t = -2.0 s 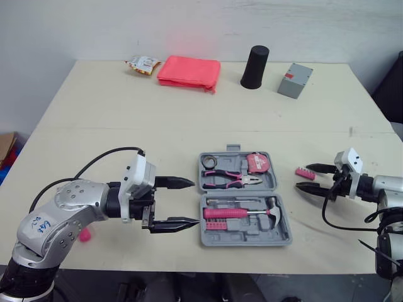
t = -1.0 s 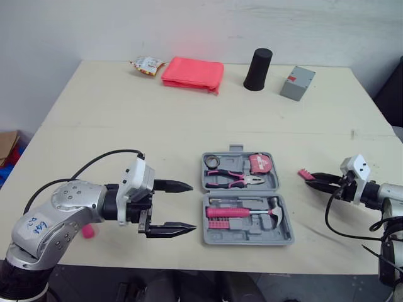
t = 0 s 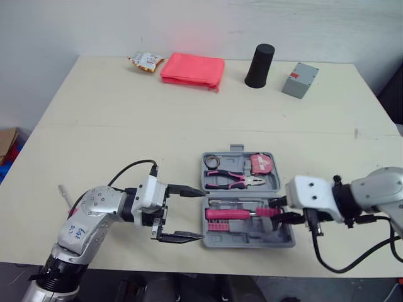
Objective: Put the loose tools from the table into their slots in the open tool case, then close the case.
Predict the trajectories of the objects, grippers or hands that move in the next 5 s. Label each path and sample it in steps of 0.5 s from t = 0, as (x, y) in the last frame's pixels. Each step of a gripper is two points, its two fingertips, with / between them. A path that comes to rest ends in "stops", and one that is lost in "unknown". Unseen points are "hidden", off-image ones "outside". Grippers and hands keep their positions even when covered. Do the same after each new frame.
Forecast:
pink bit holder: (268, 211) (268, 228) (262, 227) (256, 227) (250, 226) (251, 226) (250, 225) (251, 226) (247, 228) (241, 223) (248, 225)
pink-handled screwdriver: (75, 212) (72, 215) (71, 215) (71, 215) (70, 215) (73, 213) (74, 212) (73, 214) (66, 222) (60, 224) (71, 213)
grey tool case: (246, 199) (243, 199) (243, 199) (243, 199) (242, 199) (244, 199) (243, 199) (244, 200) (240, 201) (232, 197) (241, 198)
left gripper: (207, 194)/(205, 237) (207, 199)/(208, 241) (205, 202)/(206, 243) (203, 205)/(204, 246) (201, 208)/(202, 248) (195, 202)/(197, 242) (190, 199)/(192, 238) (107, 187)/(122, 217) outside (0, 201)/(20, 223) (52, 226)/(80, 213)
right gripper: (268, 203)/(270, 218) (269, 221)/(269, 234) (265, 217)/(268, 236) (261, 212)/(266, 237) (257, 208)/(264, 238) (256, 218)/(258, 229) (253, 221)/(253, 225) (327, 199)/(316, 211) outside (351, 158)/(329, 181) (265, 162)/(259, 202)

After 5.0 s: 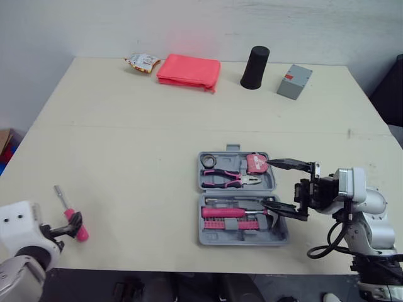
pink bit holder: (248, 225) (248, 225) (249, 226) (254, 230) (253, 228) (254, 227) stops
pink-handled screwdriver: (71, 213) (74, 211) (96, 203) (193, 195) (258, 235) (252, 233) (253, 232) (254, 233) (254, 233) (251, 234) (250, 235)
grey tool case: (241, 198) (241, 199) (242, 200) (248, 202) (247, 201) (249, 200) (250, 198) (250, 197) (250, 197) (248, 199) (248, 200)
left gripper: (52, 226)/(80, 213) (62, 223)/(82, 214) (91, 213)/(102, 211) (188, 191)/(190, 203) (243, 226)/(241, 243) (241, 225)/(240, 238) (246, 220)/(246, 250) (251, 224)/(250, 240) (253, 230)/(252, 233) (251, 232)/(250, 236) (239, 222)/(239, 226)
right gripper: (265, 162)/(259, 202) (263, 162)/(258, 206) (269, 166)/(265, 212) (309, 182)/(300, 225) (327, 202)/(314, 247) (318, 198)/(302, 241) (318, 198)/(301, 241) (314, 198)/(297, 240) (312, 198)/(294, 237) (321, 207)/(302, 246) (315, 210)/(302, 239)

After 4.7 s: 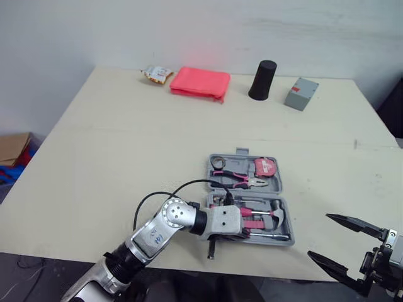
pink bit holder: (254, 224) (255, 225) (256, 226) (245, 219) (225, 205) (214, 198) (215, 198) (215, 198) (212, 195) (211, 194) (212, 189)
pink-handled screwdriver: (250, 234) (251, 235) (252, 237) (240, 229) (219, 215) (207, 207) (208, 207) (208, 207) (205, 204) (205, 203) (205, 197)
grey tool case: (247, 200) (249, 200) (250, 200) (238, 193) (219, 182) (208, 175) (208, 174) (209, 174) (206, 171) (205, 171) (207, 165)
left gripper: (250, 233)/(249, 237) (232, 215)/(231, 219) (214, 198)/(213, 201) (198, 185)/(198, 188) (184, 175)/(184, 178) (166, 164)/(171, 170) (143, 152)/(161, 165) (158, 148)/(172, 155) (169, 155)/(178, 154) (173, 155)/(177, 153) (175, 144)/(176, 147)
right gripper: (326, 215)/(307, 252) (309, 207)/(298, 230) (291, 199)/(288, 208) (273, 189)/(273, 192) (253, 177)/(253, 181) (251, 165)/(246, 171) (277, 153)/(259, 164) (257, 151)/(244, 157) (244, 152)/(237, 154) (239, 149)/(234, 152) (236, 145)/(234, 148)

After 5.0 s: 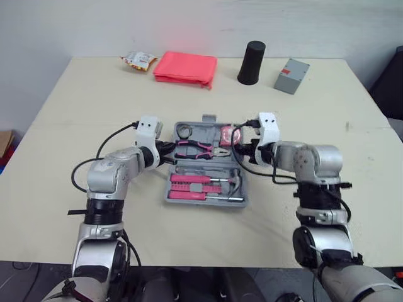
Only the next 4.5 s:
pink bit holder: (212, 189) (222, 185) hidden hidden hidden hidden hidden hidden hidden hidden
pink-handled screwdriver: (205, 197) (216, 193) hidden hidden hidden hidden hidden hidden hidden hidden
grey tool case: (207, 165) (217, 165) (222, 177) (223, 180) (222, 175) (225, 176) stops
left gripper: (175, 144)/(176, 147) (176, 148)/(177, 152) (135, 159)/(143, 169) (140, 163)/(148, 173) (183, 161)/(184, 166) (203, 171)/(203, 175) (238, 160)/(238, 164) (240, 173)/(240, 177) (237, 174)/(236, 178) (236, 174)/(236, 178)
right gripper: (236, 145)/(234, 148) (253, 145)/(248, 148) (286, 170)/(276, 182) (285, 182)/(277, 194) (259, 181)/(256, 186) (257, 172)/(256, 176) (262, 190)/(261, 193) (252, 188)/(251, 192) stops

